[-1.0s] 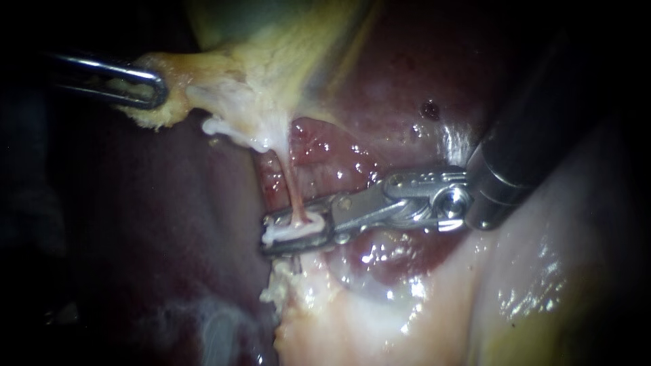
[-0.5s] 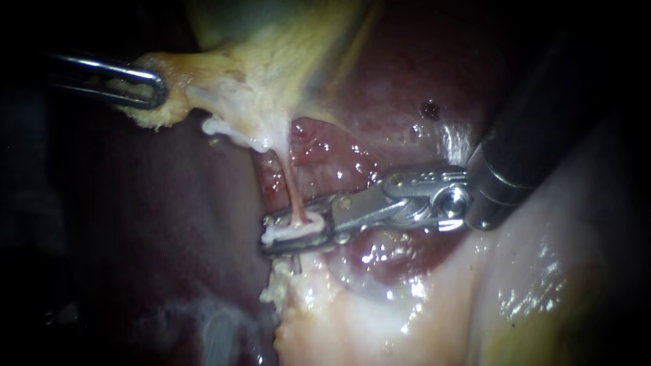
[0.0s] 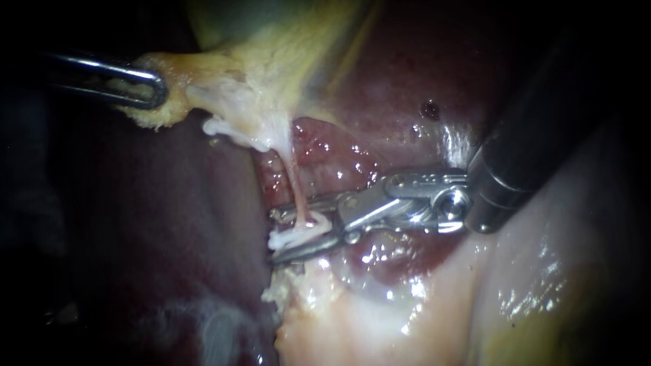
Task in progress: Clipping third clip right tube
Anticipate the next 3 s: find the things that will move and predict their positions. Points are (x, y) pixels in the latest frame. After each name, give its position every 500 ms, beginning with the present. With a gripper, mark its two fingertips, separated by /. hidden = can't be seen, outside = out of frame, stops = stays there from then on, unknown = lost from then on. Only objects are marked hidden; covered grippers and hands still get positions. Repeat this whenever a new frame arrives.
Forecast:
white surgical clip: (304, 228) (308, 218) (305, 201) (292, 183) (277, 180) (274, 174) (269, 170)
right gripper: (271, 260)/(272, 213) (273, 246)/(278, 198) (268, 228)/(276, 181) (254, 208)/(262, 164) (237, 203)/(244, 160) (235, 197)/(238, 156) (227, 185)/(230, 160)

